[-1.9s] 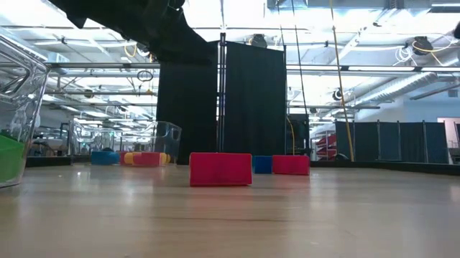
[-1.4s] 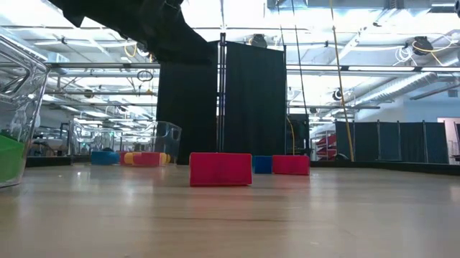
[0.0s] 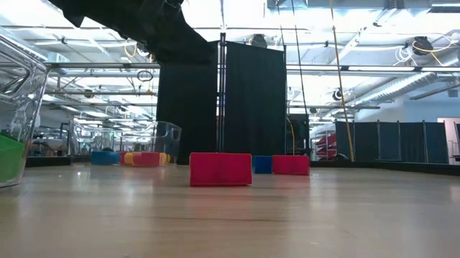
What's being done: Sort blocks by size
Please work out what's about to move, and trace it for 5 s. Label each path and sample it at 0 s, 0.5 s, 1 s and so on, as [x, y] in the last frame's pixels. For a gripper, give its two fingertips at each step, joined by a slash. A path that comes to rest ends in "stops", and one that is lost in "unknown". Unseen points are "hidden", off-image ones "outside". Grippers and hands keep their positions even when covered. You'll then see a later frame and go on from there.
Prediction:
large red block: [291, 165] [291, 165] [291, 165] [291, 165] [291, 165] [291, 165] [289, 165] [282, 165] [285, 165] [288, 160] [295, 148]
robot's left gripper: [210, 61]/[213, 51] [203, 74]/[205, 66] [198, 77]/[199, 68] [198, 76]/[199, 67] [197, 76]/[197, 67] [206, 108]/[208, 105] [216, 117]/[214, 112] [216, 117]/[214, 113] [216, 117]/[214, 113] [218, 111]/[213, 104] [219, 109]/[216, 102]
robot's right gripper: outside outside [397, 0]/[378, 28] [324, 58]/[324, 66] [284, 106]/[292, 106] [284, 125]/[291, 124] [287, 140]/[294, 137] [285, 164]/[291, 159] [279, 147]/[285, 145] [279, 168]/[284, 165] [284, 169]/[286, 167]

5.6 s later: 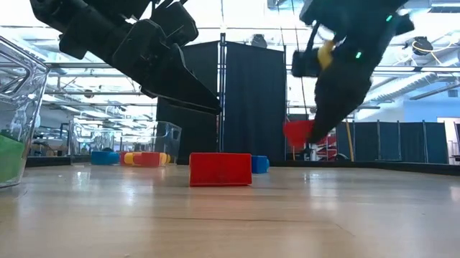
robot's left gripper: [219, 109]/[216, 103] [216, 114]/[215, 107] [216, 114]/[217, 107] [216, 114]/[216, 106] [215, 114]/[215, 105] [214, 116]/[214, 108] [210, 121]/[208, 116] [209, 120]/[205, 116] [194, 138]/[187, 138] [190, 142]/[179, 140] [190, 142]/[180, 140]
robot's right gripper: [310, 144]/[310, 144] [392, 78]/[381, 86] outside outside outside outside outside [405, 11]/[396, 25] [297, 66]/[289, 73] [238, 138]/[231, 140] [226, 169]/[219, 167]

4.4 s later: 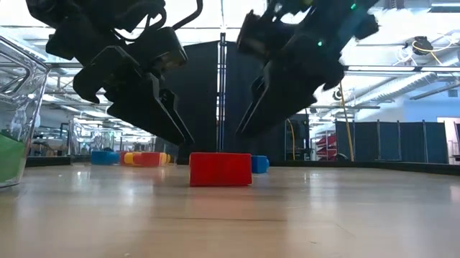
large red block: [221, 169] [221, 169] [221, 169] [224, 165] [281, 135] [397, 37] hidden hidden hidden hidden hidden
robot's left gripper: [190, 142]/[179, 140] [190, 142]/[180, 140] [190, 142]/[180, 140] [190, 142]/[180, 140] [190, 142]/[180, 140] [194, 138]/[186, 137] [199, 132]/[195, 132] [200, 129]/[200, 131] [202, 126]/[198, 133] [201, 124]/[202, 132] [201, 125]/[204, 132]
robot's right gripper: [246, 132]/[240, 134] [225, 166]/[219, 165] [228, 171]/[222, 170] [229, 170]/[224, 170] [279, 139]/[266, 146] [423, 33]/[394, 60] outside outside outside outside outside

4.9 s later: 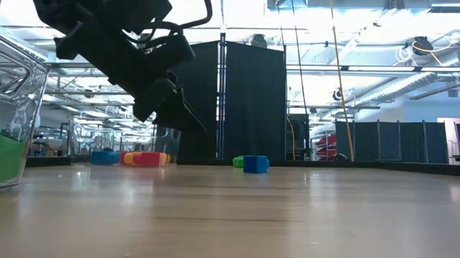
small blue block: [256, 164] [256, 164] [256, 164] [256, 164] [256, 164] [256, 164] [256, 164] [256, 164] [244, 134] [209, 100] [178, 103]
robot's left gripper: [201, 125]/[204, 132] [215, 108]/[222, 108] [215, 114]/[228, 110] [223, 129]/[242, 125] [243, 138]/[265, 134] [241, 150]/[263, 149] [249, 160]/[270, 160] [249, 165]/[259, 166] [237, 141]/[244, 140] [202, 100]/[207, 100] [164, 94]/[168, 95]
robot's right gripper: outside outside [373, 20]/[381, 26] [324, 29]/[337, 31] [320, 52]/[332, 51] [316, 58]/[328, 56] [315, 58]/[328, 56] [315, 57]/[328, 55] [316, 61]/[327, 58] [307, 74]/[317, 70] [269, 81]/[279, 82]

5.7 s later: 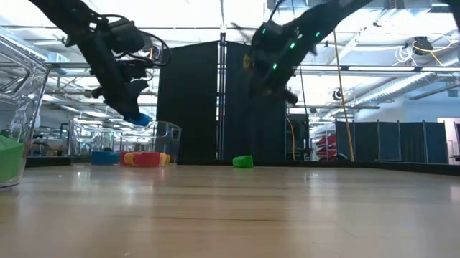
small blue block: [137, 118] [124, 153] [119, 158] stops
green block: [243, 162] [243, 162] [244, 162] [242, 156] [243, 129] [243, 103] [254, 68] [287, 51] [350, 46] hidden hidden
robot's left gripper: [133, 119]/[138, 119] [117, 124]/[129, 125] [119, 123]/[130, 125] [123, 122]/[135, 123] [124, 121]/[135, 122] [145, 101]/[153, 100] [154, 92]/[162, 88] [160, 84]/[169, 78] [166, 77]/[175, 70] [165, 78]/[175, 70] [168, 78]/[176, 66]
robot's right gripper: [245, 111]/[256, 115] [238, 141]/[249, 144] [240, 155]/[250, 158] [241, 156]/[244, 157] [247, 159]/[247, 159] [246, 131]/[246, 131] [256, 76]/[256, 76] [285, 50]/[285, 50] [349, 56]/[349, 56] outside outside

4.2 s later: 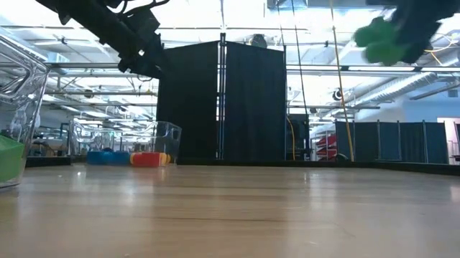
robot's left gripper: [166, 77]/[175, 70] [167, 80]/[176, 69] [170, 74]/[175, 62] [170, 68]/[173, 55] [166, 71]/[173, 59] [162, 49]/[165, 33] [148, 13]/outside [149, 10]/outside [149, 12]/outside [141, 18]/[139, 15] [128, 29]/[128, 28]
robot's right gripper: [392, 47]/[392, 47] outside outside outside outside outside outside outside outside outside [284, 6]/[284, 6]

